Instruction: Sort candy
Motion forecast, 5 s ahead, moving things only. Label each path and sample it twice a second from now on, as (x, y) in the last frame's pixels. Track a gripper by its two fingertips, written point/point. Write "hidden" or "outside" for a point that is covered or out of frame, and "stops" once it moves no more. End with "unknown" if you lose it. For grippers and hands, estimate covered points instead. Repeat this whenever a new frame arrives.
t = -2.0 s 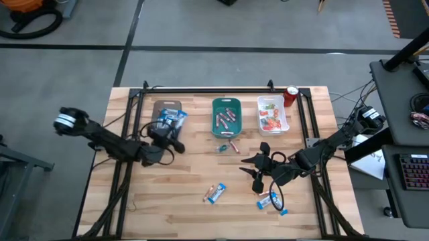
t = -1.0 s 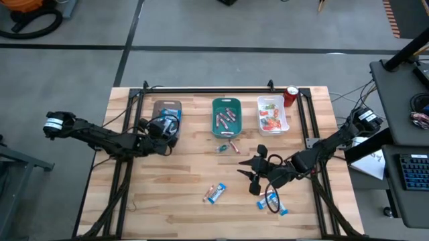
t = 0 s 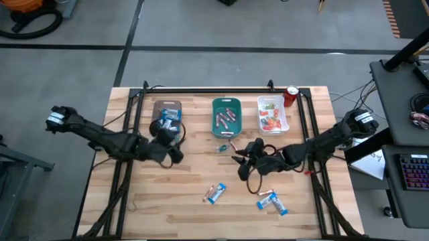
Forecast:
pink candy roll: (234, 147) (234, 147) (234, 146) (237, 143) (237, 143) (237, 143) hidden hidden hidden (231, 116) (230, 116)
robot's left gripper: (180, 131)/(185, 137) (185, 148)/(188, 156) stops
robot's right gripper: (232, 157)/(235, 153) (232, 153)/(234, 150) (232, 153)/(234, 150) (232, 153)/(233, 153) (240, 155)/(240, 154) (239, 147)/(241, 142) (240, 149)/(240, 147) (240, 150)/(240, 150) (233, 149)/(233, 149) (229, 121)/(229, 121) (231, 113)/(233, 111)

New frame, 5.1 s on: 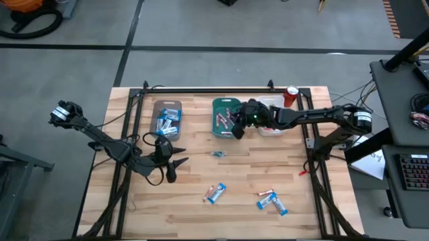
teal wrapped hard candy: (218, 154) (218, 154) (218, 154) (218, 154) (218, 154) (219, 154) (221, 158) (225, 162) (230, 164) (232, 165) (233, 165)
robot's left gripper: (186, 150)/(188, 158) (200, 164)/(201, 172) (214, 171)/(215, 179) (218, 162)/(218, 169) (217, 154)/(218, 162) (215, 153)/(216, 162) (216, 158)/(217, 161) (221, 162)/(221, 162) (226, 164)/(226, 164) (230, 166)/(230, 166) (232, 166)/(232, 166)
robot's right gripper: (230, 117)/(231, 114) (233, 138)/(234, 135) (242, 162)/(242, 158) (248, 169)/(249, 165) (248, 169)/(249, 164) (248, 169)/(249, 164) (248, 169)/(250, 164) (248, 169)/(249, 164) (243, 170)/(244, 164) (238, 172)/(240, 163) (237, 169)/(238, 163)

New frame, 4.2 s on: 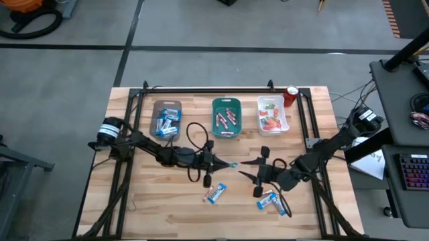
teal wrapped hard candy: (232, 165) (233, 165) (234, 166) (239, 159) (262, 125) (269, 113) (269, 108) (266, 112) stops
robot's left gripper: (229, 166)/(229, 166) (230, 166)/(230, 166) (232, 166)/(232, 166) (232, 164)/(232, 167) (220, 158)/(221, 165) (203, 173)/(204, 179) (201, 181)/(202, 187) (205, 187)/(206, 193) (207, 186)/(208, 192) (209, 189)/(211, 195) (209, 188)/(209, 189)
robot's right gripper: (239, 170)/(240, 164) (238, 170)/(240, 162) (237, 166)/(237, 165) (237, 166)/(237, 166) (259, 127)/(259, 127) (271, 115)/(272, 114) (266, 117)/(272, 114) (258, 131)/(263, 127) (255, 141)/(260, 136) (252, 143)/(257, 139) (252, 143)/(257, 139)

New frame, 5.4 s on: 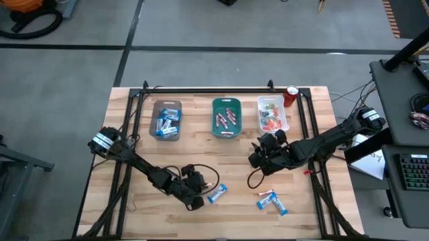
pink candy roll: (205, 187) (210, 171) (217, 145) (222, 121) (221, 121) (219, 125) stops
pink candy roll: (265, 193) (265, 193) (265, 193) (265, 193) (265, 193) hidden hidden hidden hidden hidden (244, 181)
robot's left gripper: (207, 185)/(207, 186) (208, 177)/(208, 177) (220, 143)/(220, 144) (224, 119)/(224, 119) (222, 116)/(225, 121) (226, 140)/(227, 145) (216, 154)/(217, 160) (211, 159)/(211, 166) (207, 163)/(207, 169) (208, 163)/(208, 169) (207, 167)/(207, 173)
robot's right gripper: (252, 143)/(257, 139) (252, 143)/(257, 139) (252, 143)/(256, 139) (251, 143)/(256, 139) (251, 143)/(255, 139) (246, 171)/(249, 166) (265, 191)/(266, 185) (267, 196)/(267, 191) (267, 195)/(267, 191) (263, 191)/(263, 191) (250, 183)/(250, 183)

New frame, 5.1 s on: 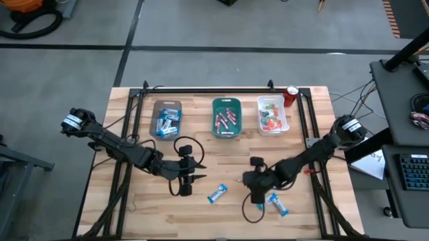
pink candy roll: (244, 181) (233, 149) (224, 120) (226, 108) (224, 111) (223, 113) stops
blue and white candy bar: (217, 193) (217, 193) (217, 193) (217, 193) (217, 193) (217, 193) (217, 194) (217, 193) (216, 190) (206, 176) (175, 133)
robot's left gripper: (206, 168)/(206, 175) (202, 173)/(202, 180) (199, 178)/(199, 184) (199, 176)/(200, 182) (204, 179)/(204, 185) (209, 196)/(209, 203) (215, 194)/(217, 206) (211, 188)/(214, 197) (211, 191)/(212, 193) (205, 181)/(206, 184) (168, 133)/(171, 135)
robot's right gripper: (246, 182)/(246, 182) (221, 168)/(221, 168) (225, 110)/(225, 110) (225, 108)/(227, 106) (220, 110)/(223, 105) (239, 163)/(240, 157) (248, 183)/(248, 177) (248, 184)/(248, 177) (248, 183)/(248, 176) (248, 182)/(248, 175) (244, 163)/(246, 157)

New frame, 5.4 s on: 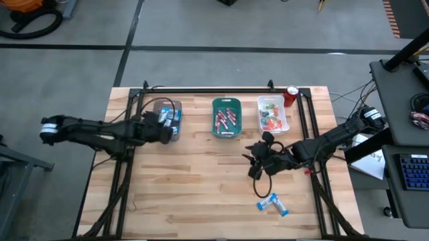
robot's left gripper: (158, 121)/(161, 122) (156, 119)/(160, 120) (155, 118)/(161, 121) (163, 115)/(171, 120) (183, 135)/(188, 144) (185, 138)/(190, 146) (184, 136)/(189, 144) (184, 136)/(189, 144) (184, 136)/(189, 144) (184, 135)/(189, 143) (192, 145)/(196, 155)
robot's right gripper: (243, 154)/(245, 148) (243, 154)/(246, 149) (243, 154)/(246, 149) (243, 156)/(246, 151) (246, 181)/(248, 176) (271, 192)/(274, 188) (291, 209)/(295, 204) (284, 209)/(288, 205) (278, 210)/(282, 205) (276, 206)/(280, 202) (279, 194)/(279, 194)

